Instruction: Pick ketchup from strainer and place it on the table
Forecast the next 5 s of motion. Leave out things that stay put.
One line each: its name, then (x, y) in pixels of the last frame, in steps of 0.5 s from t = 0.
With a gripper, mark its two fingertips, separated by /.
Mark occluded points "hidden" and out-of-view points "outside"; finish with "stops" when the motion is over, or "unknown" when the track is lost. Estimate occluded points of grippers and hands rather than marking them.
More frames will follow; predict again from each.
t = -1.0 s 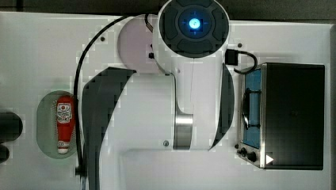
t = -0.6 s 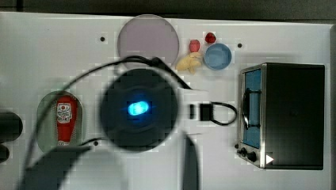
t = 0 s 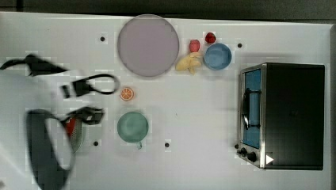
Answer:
red ketchup bottle: (65, 123) (65, 123) (65, 123) (65, 123) (65, 123) (64, 123) (61, 122) (85, 106) (109, 89) (167, 102) hidden
gripper: (93, 112)/(61, 98) (57, 131)/(27, 127) (54, 126)/(26, 128) (64, 131)/(39, 132) (77, 130)/(54, 129) (74, 124)/(57, 123) (67, 124)/(50, 124) (62, 116)/(44, 112) (111, 96)/(93, 86) (179, 101)/(168, 88) (192, 112)/(181, 97)

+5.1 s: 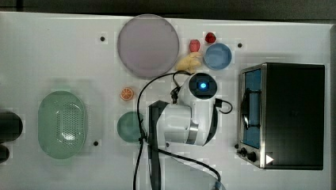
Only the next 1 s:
gripper: (190, 117)/(178, 100) (183, 122)/(167, 105) (190, 84)/(168, 59)

